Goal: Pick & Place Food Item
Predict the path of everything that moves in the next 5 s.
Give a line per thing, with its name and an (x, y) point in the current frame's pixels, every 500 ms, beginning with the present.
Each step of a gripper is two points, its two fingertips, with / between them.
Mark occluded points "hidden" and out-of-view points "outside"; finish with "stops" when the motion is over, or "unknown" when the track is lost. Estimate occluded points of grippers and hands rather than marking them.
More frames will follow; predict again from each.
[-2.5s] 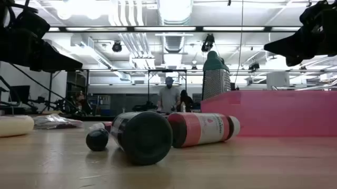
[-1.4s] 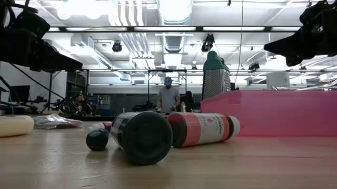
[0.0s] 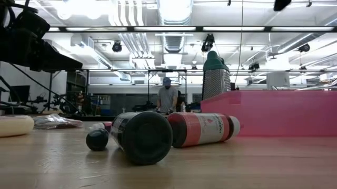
robot's right gripper: outside outside outside (162, 23)/(162, 23) (160, 51)/(160, 51) (154, 64)/(155, 64) (143, 56)/(152, 59) (138, 55)/(153, 60) (136, 74)/(151, 79) (132, 91)/(147, 96) (123, 107)/(139, 109)

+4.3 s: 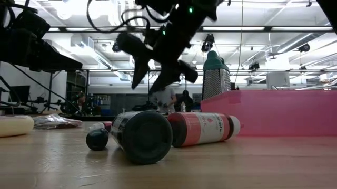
small dark squeeze bottle: hidden hidden hidden hidden hidden hidden (154, 80) (186, 47) (226, 29) (266, 12) hidden
robot's right gripper: (134, 87)/(149, 92) (127, 109)/(143, 112) (123, 103)/(138, 105) (125, 123)/(141, 124) (128, 124)/(140, 125) (129, 123)/(138, 123) (145, 83)/(154, 84) (179, 38)/(187, 41) (210, 29)/(218, 33) (272, 12)/(284, 17) outside

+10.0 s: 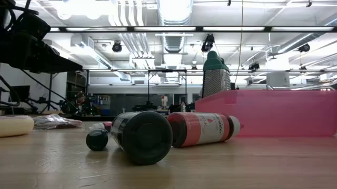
robot's right gripper: outside outside outside outside outside outside outside (251, 12)/(233, 5) (235, 14)/(210, 14) (219, 43)/(193, 42) (217, 97)/(192, 88)

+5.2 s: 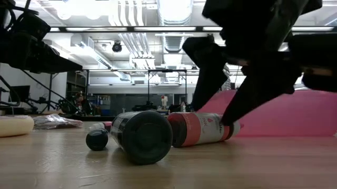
pink food coloring bottle: (204, 129) (204, 129) (204, 128) (201, 116) (179, 57) (199, 18) (283, 12) hidden hidden hidden hidden
robot's right gripper: (219, 124)/(193, 111) (209, 147)/(184, 131) (210, 139)/(190, 128) (210, 137)/(197, 131) (177, 71)/(170, 70) (190, 17)/(189, 22) (268, 14)/(267, 20) outside outside outside outside

